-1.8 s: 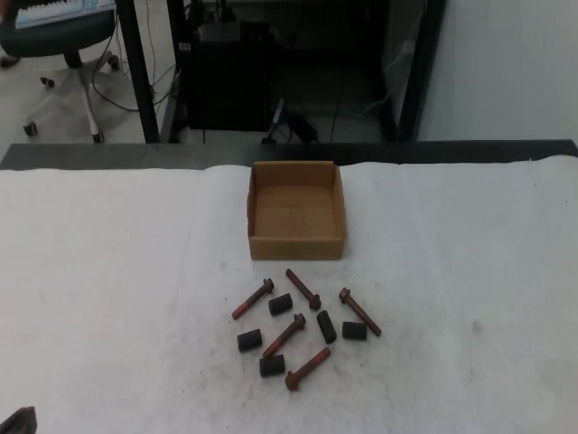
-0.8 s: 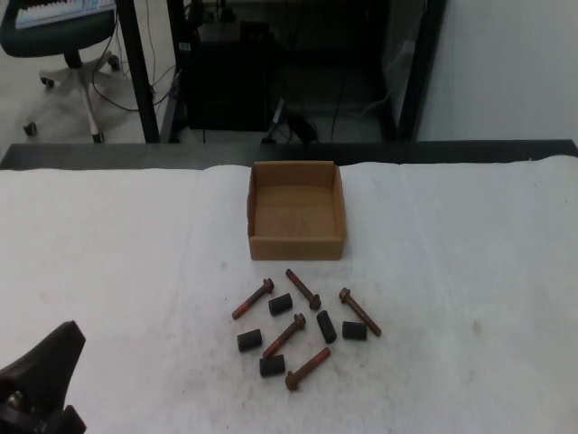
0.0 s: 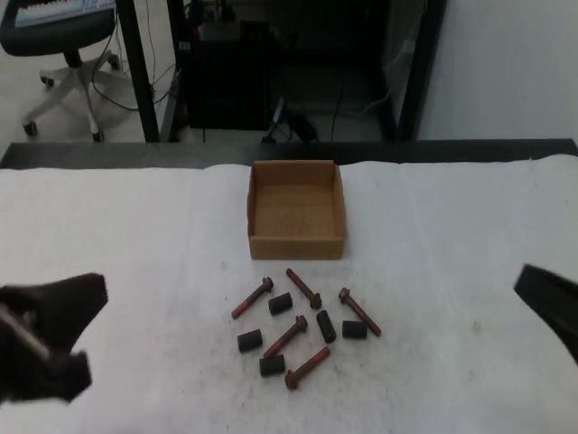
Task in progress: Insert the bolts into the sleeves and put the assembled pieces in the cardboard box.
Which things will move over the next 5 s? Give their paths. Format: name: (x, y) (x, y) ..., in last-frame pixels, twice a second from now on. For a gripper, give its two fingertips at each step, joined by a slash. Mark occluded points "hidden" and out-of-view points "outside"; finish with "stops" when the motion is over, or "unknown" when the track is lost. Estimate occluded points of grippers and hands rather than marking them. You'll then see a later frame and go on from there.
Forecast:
rusty bolt: (254, 298) (254, 298) (254, 298) (254, 298) (254, 298) (254, 298) (254, 298) (240, 239) (192, 163) (154, 167) (148, 191)
black sleeve: (280, 304) (280, 304) (280, 304) (280, 304) (280, 304) (280, 304) (282, 302) (288, 312) (291, 316) hidden hidden
left gripper: (98, 278)/(104, 290) (188, 303)/(195, 314) (245, 314)/(260, 327) (246, 308)/(273, 329) (235, 302)/(260, 323) (244, 311)/(269, 331) (246, 314)/(270, 333) (240, 248)/(265, 269) (201, 157)/(214, 171) (163, 151)/(168, 160) (154, 176)/(159, 185)
right gripper: (525, 269)/(518, 279) (438, 252)/(434, 263) (394, 248)/(392, 259) (418, 264)/(415, 276) (422, 263)/(419, 275) (422, 263)/(419, 275) (422, 263)/(419, 275) (419, 262)/(416, 274) (373, 263)/(370, 274) (296, 306)/(307, 325) (262, 344)/(283, 369)

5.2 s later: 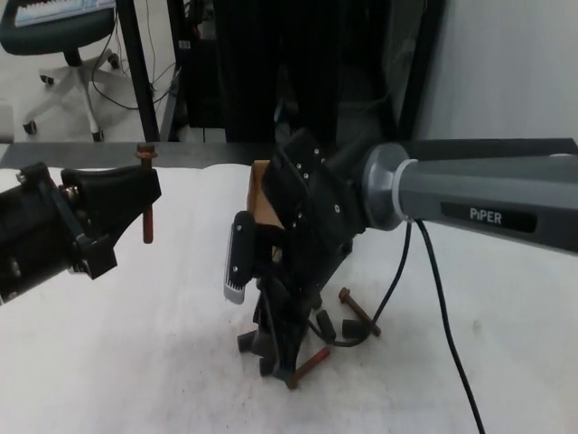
rusty bolt: (147, 191) (147, 191) (147, 191) (147, 191) (147, 191) (147, 191) (147, 191) (136, 161) (121, 71) (208, 103) (229, 133)
black sleeve: (249, 341) (249, 341) (249, 341) (250, 341) (252, 341) (253, 341) (254, 342) (248, 298) (254, 203) (260, 240) (257, 185)
left gripper: (154, 175)/(159, 184) (154, 175)/(159, 184) (154, 175)/(159, 184) (154, 175)/(159, 184) (154, 175)/(159, 184) (154, 175)/(159, 184) (154, 175)/(159, 184) (143, 143)/(148, 154) (126, 52)/(132, 64) (209, 85)/(216, 98) (229, 113)/(235, 127)
right gripper: (260, 352)/(282, 377) (254, 357)/(275, 386) (246, 355)/(264, 386) (247, 355)/(264, 387) (251, 358)/(266, 389) (255, 358)/(269, 389) (256, 358)/(271, 390) (251, 306)/(261, 326) (253, 204)/(254, 221) (259, 240)/(257, 261) (257, 184)/(252, 205)

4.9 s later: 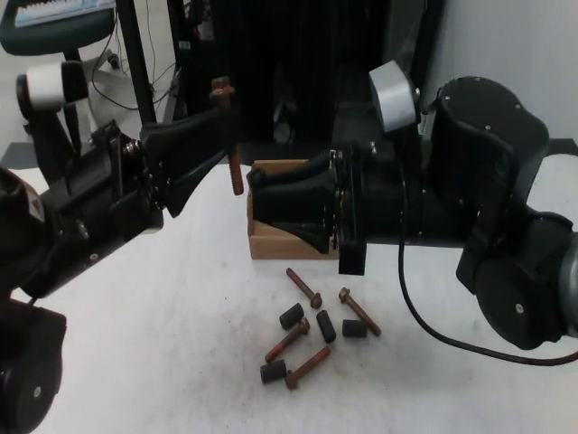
rusty bolt: (229, 135) (225, 126) (221, 117) (228, 116) (233, 139) (233, 161) (248, 167) (283, 143) (299, 104) (291, 159) (290, 194)
black sleeve: (259, 185) (251, 185) (242, 184) (240, 181) (236, 200) (238, 198) (250, 168) (276, 130) (294, 91) (288, 151) (286, 188)
left gripper: (230, 115)/(236, 129) (226, 104)/(232, 119) (222, 94)/(228, 109) (229, 97)/(235, 112) (235, 120)/(242, 137) (229, 142)/(237, 162) (223, 154)/(233, 181) (191, 129)/(204, 150) (162, 114)/(170, 127) (165, 152)/(171, 164) (173, 180)/(179, 192)
right gripper: (258, 184)/(254, 205) (251, 184)/(245, 206) (243, 183)/(236, 207) (240, 178)/(232, 202) (236, 195)/(226, 223) (238, 193)/(230, 222) (250, 162)/(242, 188) (275, 124)/(266, 147) (293, 86)/(286, 104) (282, 149)/(276, 161) (278, 183)/(271, 194)

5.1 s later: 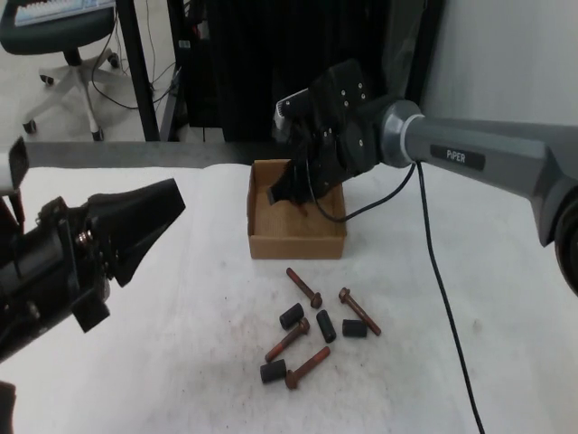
rusty bolt: (291, 199) (291, 203) (290, 208) (290, 212) hidden hidden hidden hidden hidden hidden hidden
rusty bolt: (288, 340) (288, 340) (288, 340) (288, 340) (288, 340) (288, 340) (288, 340) (288, 340) (289, 339) (290, 314) (261, 276)
black sleeve: (286, 193) (286, 198) (286, 203) (286, 208) hidden hidden hidden hidden hidden hidden hidden
left gripper: (174, 184)/(181, 196) (214, 217)/(221, 228) (254, 249)/(262, 261) (294, 281)/(303, 293) (300, 319)/(316, 326) (306, 357)/(330, 358) (311, 353)/(338, 358) (305, 347)/(332, 357) (298, 349)/(326, 366) (292, 318)/(321, 340) (265, 272)/(287, 290)
right gripper: (277, 187)/(271, 198) (321, 184)/(316, 202) (365, 181)/(361, 206) (408, 178)/(406, 210) (413, 206)/(411, 238) (418, 234)/(417, 266) (418, 242)/(416, 274) (418, 241)/(416, 272) (418, 241)/(416, 272) (418, 242)/(416, 273) (396, 259)/(399, 285)

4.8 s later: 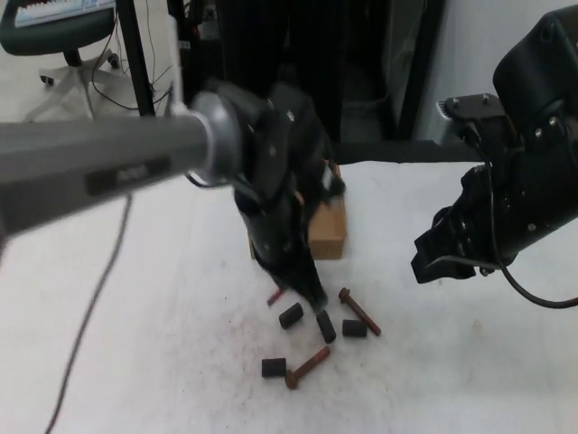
rusty bolt: (288, 284) (219, 265) (175, 260) (166, 279) (162, 282) (167, 259) (173, 236) (177, 188) (180, 103) (186, 105) (190, 120)
black sleeve: (274, 367) (274, 367) (274, 367) (274, 367) (270, 355) (263, 324) (255, 294) (249, 257) (248, 209) (224, 204) (211, 199)
left gripper: (291, 284)/(320, 305) (226, 254)/(239, 268) (185, 245)/(188, 255) (179, 269)/(182, 278) (176, 274)/(178, 283) (177, 250)/(180, 259) (178, 227)/(181, 236) (178, 177)/(182, 188) (176, 90)/(182, 104) (183, 92)/(189, 105) (187, 106)/(192, 120)
right gripper: (418, 243)/(416, 273) (362, 282)/(373, 303) (303, 314)/(321, 334) (270, 353)/(286, 380) (275, 376)/(291, 404) (266, 339)/(281, 366) (257, 302)/(272, 328) (250, 259)/(261, 282) (247, 209)/(246, 226) (222, 204)/(219, 222) (210, 199)/(206, 220)

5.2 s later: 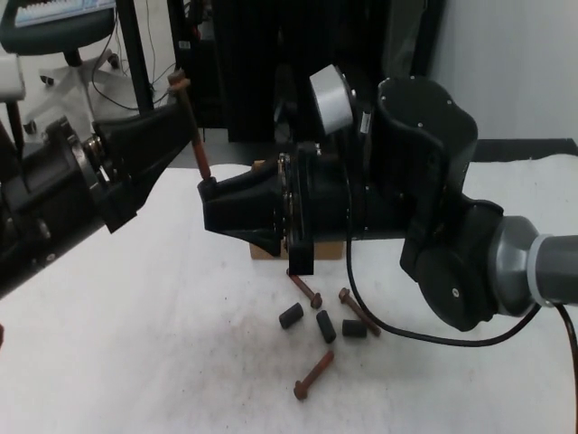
rusty bolt: (191, 124) (192, 122) (194, 114) (196, 122) (193, 115) (190, 111) (195, 125) (202, 133) (211, 143) (225, 156) (238, 169)
black sleeve: (210, 193) (210, 189) (212, 175) (212, 177) (212, 181) (212, 182) (213, 185) (214, 187) (218, 185) (227, 175) (237, 165)
left gripper: (187, 108)/(192, 123) (187, 106)/(193, 120) (187, 98)/(194, 116) (190, 107)/(198, 126) (188, 99)/(196, 120) (185, 97)/(193, 117) (189, 110)/(196, 129) (196, 120)/(203, 138) (185, 106)/(193, 124) (147, 58)/(159, 73) (109, 10)/(124, 23)
right gripper: (210, 194)/(205, 216) (210, 187)/(205, 211) (212, 170)/(205, 195) (212, 172)/(205, 197) (212, 177)/(206, 202) (212, 178)/(206, 203) (213, 181)/(207, 207) (214, 183)/(208, 209) (218, 180)/(212, 204) (226, 168)/(219, 190) (234, 156)/(227, 176)

